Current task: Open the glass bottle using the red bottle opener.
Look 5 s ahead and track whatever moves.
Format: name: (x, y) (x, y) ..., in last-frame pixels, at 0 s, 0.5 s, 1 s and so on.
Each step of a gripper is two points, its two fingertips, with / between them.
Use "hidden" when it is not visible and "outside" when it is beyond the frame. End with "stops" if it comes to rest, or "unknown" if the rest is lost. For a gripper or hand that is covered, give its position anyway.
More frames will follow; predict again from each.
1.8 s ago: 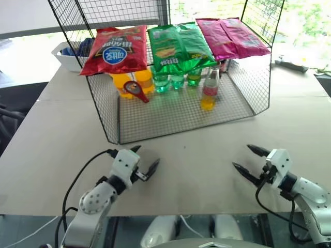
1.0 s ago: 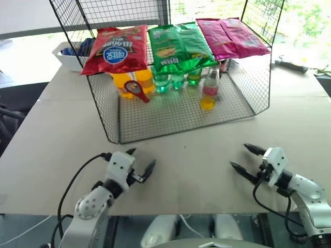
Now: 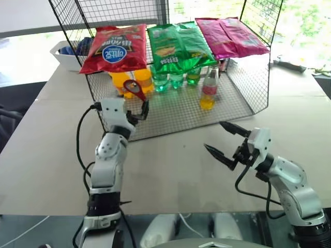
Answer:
red bottle opener: (136, 90) (137, 91) (142, 91) (167, 110) (191, 125) (200, 128) (203, 130) (208, 137) (231, 118) (240, 100) (238, 100)
left gripper: (123, 97)/(147, 100) (130, 89)/(143, 90) (142, 86)/(148, 86) (172, 105)/(176, 106) (198, 120)/(200, 122) (208, 124)/(210, 125) (208, 120)/(212, 121) (198, 103)/(209, 106) (186, 86)/(204, 95) (195, 81)/(213, 93) (201, 79)/(218, 90)
right gripper: (219, 122)/(204, 144) (217, 122)/(202, 144) (216, 121)/(200, 144) (213, 129)/(200, 150) (207, 138)/(195, 155) (201, 140)/(193, 151) (201, 139)/(199, 142) (205, 147)/(204, 149) (227, 126)/(225, 129) (236, 108)/(233, 110) (234, 108)/(231, 110)

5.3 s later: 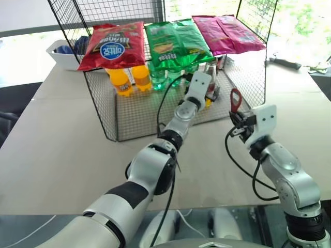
red bottle opener: (235, 103) (235, 104) (235, 108) (233, 109) (236, 107) (254, 100) (261, 93) (255, 90) (252, 91) (249, 92) (231, 99)
glass bottle with orange drink: (209, 89) (209, 89) (208, 86) (207, 85) (215, 88) (212, 96) (201, 111) (195, 125) stops
metal bottle cap: (214, 66) (214, 66) (212, 63) (211, 61) (220, 64) (214, 74) (202, 89) (198, 103) stops
pink chip bag: hidden hidden hidden hidden hidden hidden hidden (256, 85) (247, 85) (237, 85) (237, 85)
left gripper: (203, 78)/(219, 87) (205, 78)/(219, 86) (205, 80)/(217, 89) (203, 82)/(215, 90) (210, 86)/(223, 95) (206, 97)/(220, 107) (196, 111)/(209, 122) (191, 123)/(204, 135) (192, 114)/(207, 131) (193, 105)/(209, 127) (194, 106)/(212, 127)
right gripper: (232, 111)/(229, 112) (232, 112)/(229, 114) (232, 115)/(229, 117) (230, 116)/(228, 117) (233, 114)/(230, 116) (250, 107)/(247, 109) (257, 101)/(254, 102) (252, 98)/(249, 100) (250, 99)/(246, 100) (247, 100)/(244, 101) (232, 104)/(229, 106)

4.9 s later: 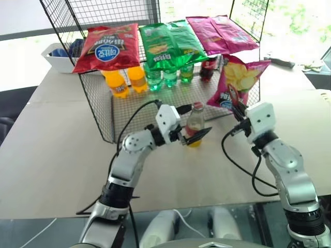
red bottle opener: (235, 98) (214, 104) (208, 107) (209, 106) (210, 103) (211, 101) (211, 100) (211, 99) (211, 98) (214, 97) (219, 101)
glass bottle with orange drink: (195, 126) (195, 126) (195, 126) (197, 125) (198, 124) (200, 123) (201, 122) (203, 122) (205, 123) stops
metal bottle cap: (198, 105) (199, 105) (200, 105) (200, 103) (201, 101) (202, 99) (203, 98) (213, 114) (231, 142) (252, 153) hidden
pink chip bag: (237, 85) (237, 85) (239, 85) (240, 85) (243, 85) (246, 86) (247, 86) (248, 86) (248, 86) (246, 86) (242, 86)
left gripper: (193, 105)/(212, 128) (196, 109)/(211, 124) (197, 110)/(210, 123) (197, 109)/(211, 122) (199, 108)/(213, 119) (200, 106)/(214, 117) (201, 106)/(215, 117) (203, 106)/(217, 118) (206, 107)/(219, 119) (207, 106)/(222, 121) (208, 105)/(226, 124)
right gripper: (235, 103)/(232, 105) (219, 107)/(216, 110) (216, 108)/(213, 111) (216, 105)/(213, 109) (217, 102)/(214, 106) (218, 98)/(216, 103) (219, 95)/(217, 101) (220, 92)/(218, 98) (221, 88)/(220, 95) (223, 91)/(221, 96) (223, 103)/(221, 106)

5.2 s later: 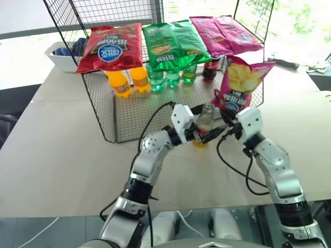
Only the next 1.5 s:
red bottle opener: (221, 102) (225, 109) (222, 123) (223, 123)
left gripper: (209, 104)/(228, 126) (206, 101)/(221, 126) (188, 104)/(203, 127) (169, 109)/(185, 129)
right gripper: (223, 107)/(220, 110) (236, 111)/(226, 116) (248, 121)/(227, 132) (249, 125)/(230, 136)

